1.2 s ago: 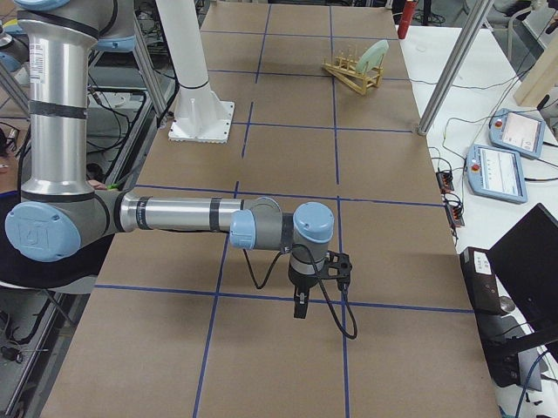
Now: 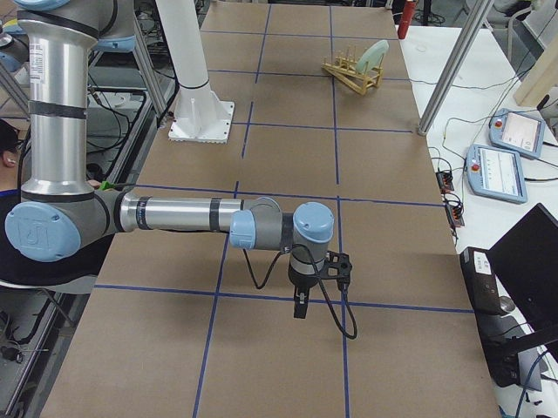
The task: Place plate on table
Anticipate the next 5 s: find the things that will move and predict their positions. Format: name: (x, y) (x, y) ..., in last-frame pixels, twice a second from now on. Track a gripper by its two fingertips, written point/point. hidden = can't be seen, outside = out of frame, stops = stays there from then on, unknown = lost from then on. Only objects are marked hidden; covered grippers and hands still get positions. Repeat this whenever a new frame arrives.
pale green plate: (371, 57) (371, 57) (371, 57) (371, 57) (371, 57) (372, 52) (373, 38) (375, 25) (365, 24) (336, 46) (316, 63)
right gripper: outside outside (362, 24)/(372, 20) (367, 31)/(375, 28) (373, 41)/(379, 39) (378, 47)/(381, 45) outside outside outside outside (315, 67)/(316, 65)

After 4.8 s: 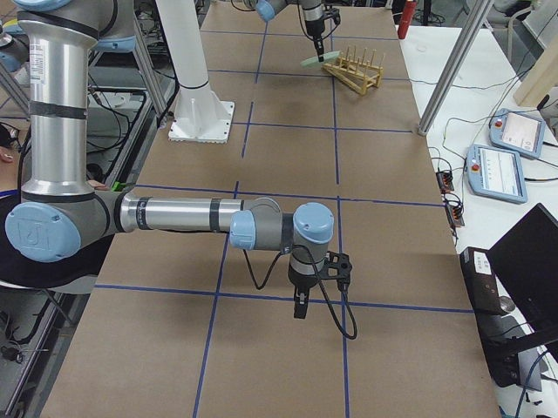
pale green plate: (320, 58) (311, 69) (302, 79) (301, 81) stops
right gripper: (321, 61)/(322, 58) (307, 75)/(308, 72) (295, 87)/(296, 85) (302, 81)/(300, 78) (308, 75)/(304, 70) outside outside outside outside outside outside

